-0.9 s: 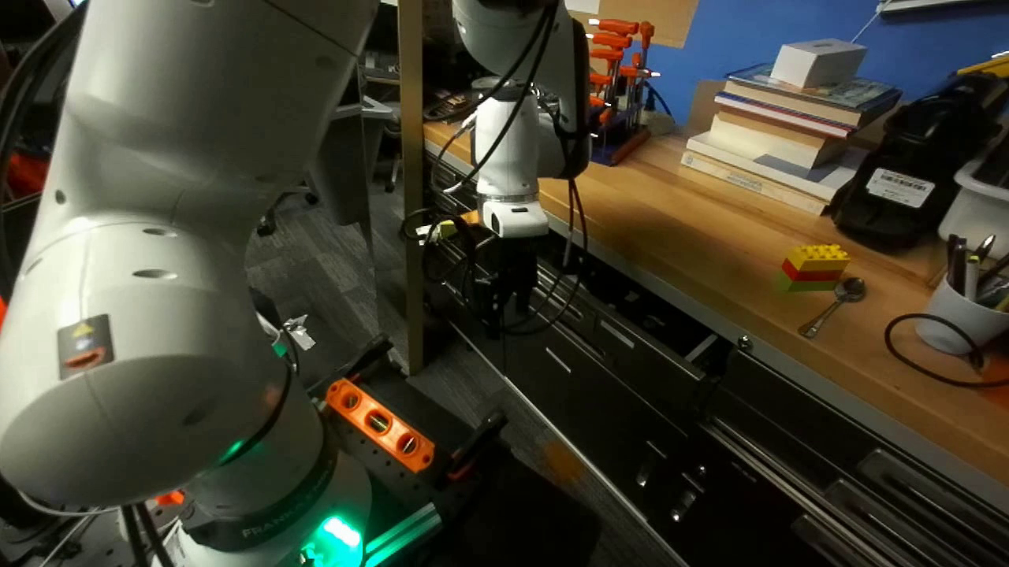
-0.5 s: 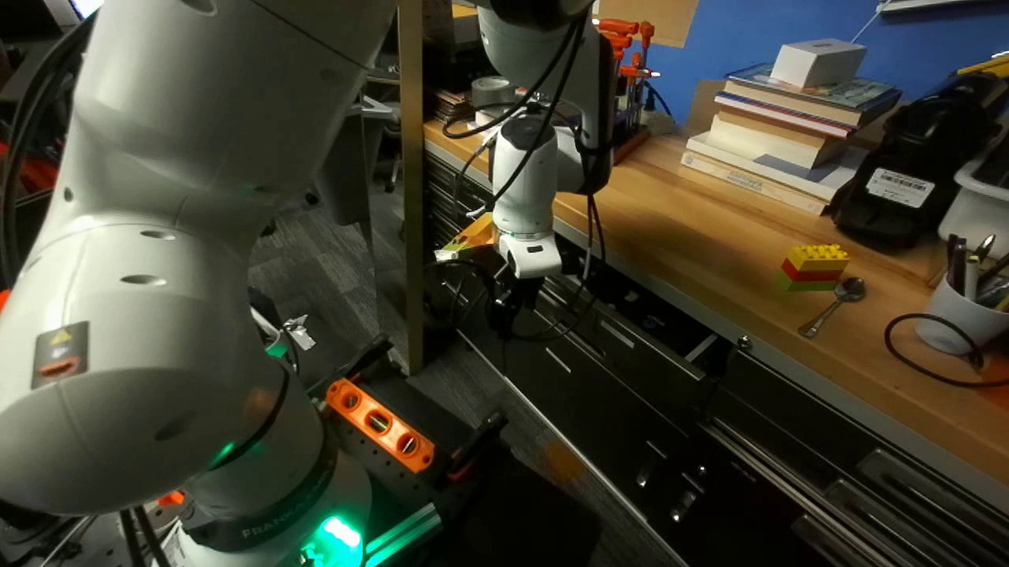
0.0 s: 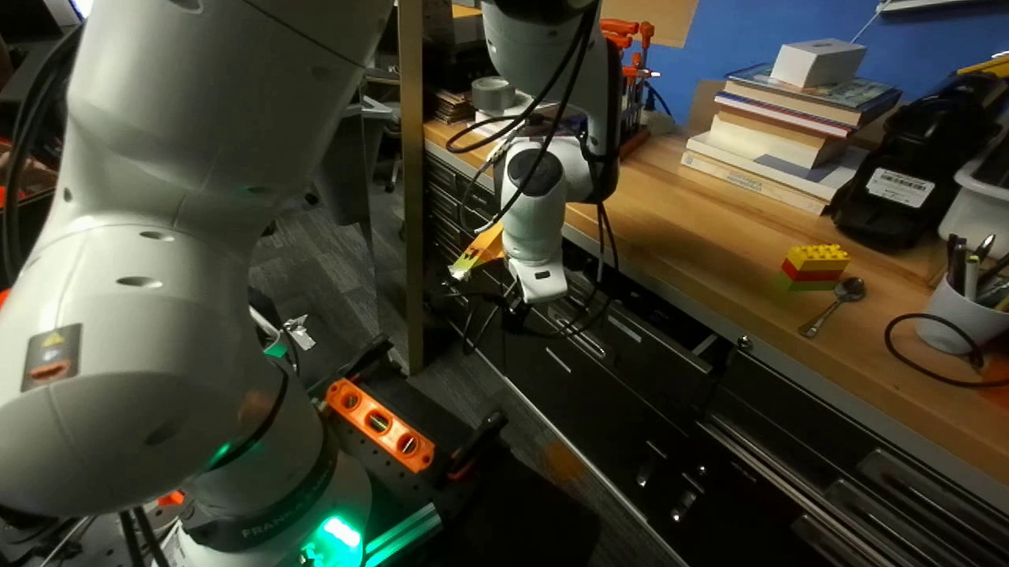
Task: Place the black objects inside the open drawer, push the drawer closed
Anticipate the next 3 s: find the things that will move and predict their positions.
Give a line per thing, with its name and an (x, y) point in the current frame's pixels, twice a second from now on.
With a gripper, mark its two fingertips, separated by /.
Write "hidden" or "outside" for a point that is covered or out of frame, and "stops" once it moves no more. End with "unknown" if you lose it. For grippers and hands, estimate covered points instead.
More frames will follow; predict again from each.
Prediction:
black tool cabinet drawer: (626, 320) (642, 310) stops
gripper: (515, 332)/(537, 298) (545, 311)/(567, 277) (549, 306)/(570, 270) (543, 308)/(562, 273) (510, 277)/(520, 244) (522, 238)/(510, 207) (561, 200)/(525, 172)

